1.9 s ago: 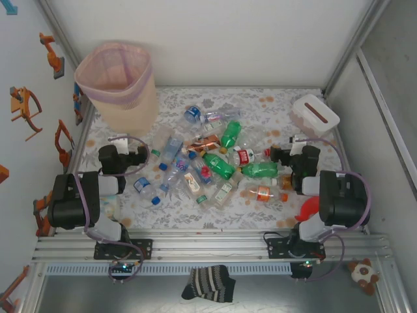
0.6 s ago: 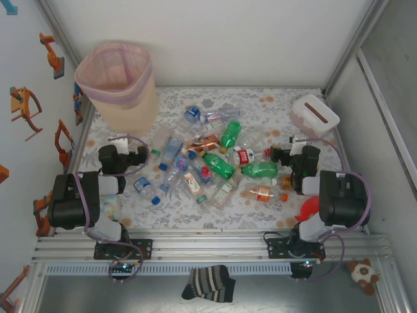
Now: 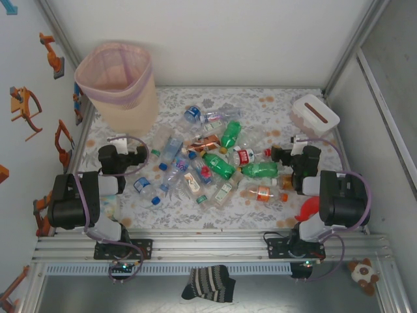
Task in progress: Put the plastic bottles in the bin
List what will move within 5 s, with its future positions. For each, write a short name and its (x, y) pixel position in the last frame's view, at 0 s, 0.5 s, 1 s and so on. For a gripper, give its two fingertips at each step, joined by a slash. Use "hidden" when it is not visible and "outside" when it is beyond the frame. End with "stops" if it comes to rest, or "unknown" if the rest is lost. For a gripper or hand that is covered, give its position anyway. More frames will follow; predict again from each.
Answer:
clear bottle with green band: (160, 142) (160, 142) (160, 142) (160, 142) (160, 142) (160, 142) (161, 142) (161, 141) (160, 120) (150, 94) (128, 65)
robot's left gripper: (123, 144)/(143, 146) (118, 128)/(140, 129) (132, 120)/(155, 122) (148, 142)/(166, 144) (151, 135)/(166, 139) (155, 134)/(169, 139) (157, 137)/(170, 142) (159, 138)/(170, 142) (158, 119)/(169, 123) (147, 80)/(160, 85) (114, 43)/(128, 47)
robot's right gripper: (276, 146)/(297, 145) (282, 133)/(303, 133) (279, 118)/(295, 120) (262, 130)/(276, 133) (259, 128)/(273, 130) (259, 125)/(273, 128) (258, 126)/(272, 128) (258, 126)/(272, 128) (258, 125)/(272, 127) (257, 122)/(272, 124) (257, 122)/(271, 124)

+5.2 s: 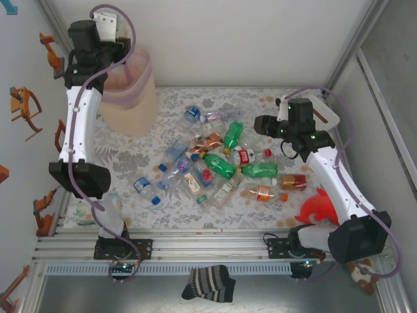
pink bin with liner: (119, 89) (119, 89) (119, 89) (122, 95) (126, 102) stops
robot's left gripper: (111, 36)/(126, 40) (115, 62)/(127, 64) (127, 88)/(137, 90) (134, 98)/(144, 100) (142, 107)/(152, 109) (137, 115)/(148, 116) (130, 105)/(146, 108) (124, 91)/(143, 94) (138, 125)/(156, 130) (127, 177)/(143, 166) (133, 191)/(149, 177)
robot's right gripper: (257, 122)/(271, 124) (258, 124)/(273, 126) (257, 127)/(272, 129) (256, 130)/(271, 132) (255, 131)/(270, 133) (252, 132)/(267, 134) (253, 132)/(267, 134) (251, 132)/(266, 133) (249, 128)/(264, 130) (245, 130)/(259, 131) (244, 131)/(258, 132)

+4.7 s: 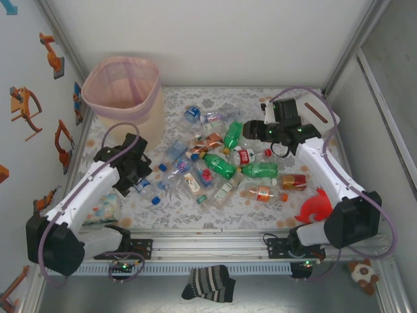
small bottle with blue label and cap: (145, 189) (145, 189) (146, 189) (145, 183) (141, 166) (140, 121) (134, 81) (126, 63) (125, 72) (121, 90) hidden
robot's left gripper: (127, 187)/(143, 174) (137, 194)/(153, 181) (141, 195)/(155, 185) (141, 191)/(151, 183) (138, 166)/(149, 160) (136, 123)/(147, 123) (128, 81)/(139, 83) (120, 65)/(131, 68) (119, 72)/(128, 77) (116, 94)/(124, 98) (118, 103)/(129, 108)
robot's right gripper: (245, 130)/(259, 132) (244, 131)/(258, 132) (244, 131)/(258, 132) (244, 131)/(258, 132) (244, 131)/(258, 132) (245, 130)/(260, 132) (249, 128)/(264, 130) (254, 128)/(269, 129) (252, 131)/(268, 132) (251, 132)/(266, 134) (248, 134)/(264, 135)

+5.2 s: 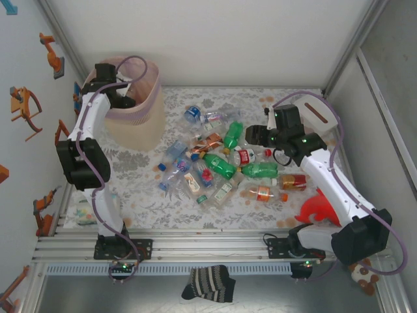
robot's left gripper: (117, 103)/(130, 108) (113, 93)/(130, 99) (111, 75)/(131, 82) (141, 105)/(160, 113) (159, 147)/(175, 154) (162, 167)/(176, 172) (165, 173)/(178, 178) (167, 172)/(180, 178) (169, 169)/(184, 176) (170, 169)/(183, 175) (170, 164)/(182, 170)

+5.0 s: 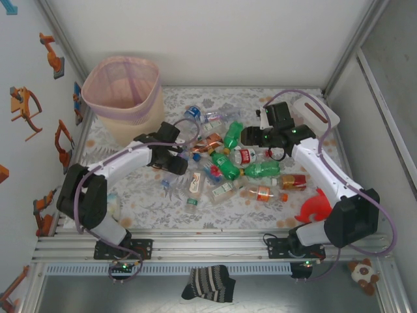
clear bottle with blue-purple label: (177, 167) (168, 134) (154, 98) (134, 68) (135, 79) (138, 96) hidden hidden hidden hidden hidden
robot's left gripper: (170, 164)/(182, 169) (166, 137)/(179, 142) (143, 94)/(159, 99) (126, 66)/(140, 69) (130, 77)/(143, 79) (143, 107)/(154, 107) (143, 111)/(156, 111) (141, 102)/(157, 103) (136, 87)/(153, 87) (136, 90)/(154, 91) (164, 129)/(181, 132)

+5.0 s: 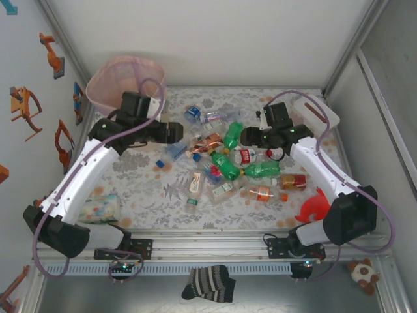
clear bottle with cream and green label: (195, 190) (195, 190) (195, 190) (195, 191) (195, 191) (194, 178) (182, 140) (157, 105) (148, 99) (139, 94) (132, 90)
robot's left gripper: (164, 129)/(181, 131) (179, 162)/(197, 164) (188, 179)/(206, 180) (190, 187)/(206, 189) (191, 187)/(204, 189) (192, 177)/(205, 178) (177, 134)/(190, 133) (138, 81)/(152, 77) (116, 61)/(130, 53) (108, 71)/(118, 62) (106, 97)/(113, 87)

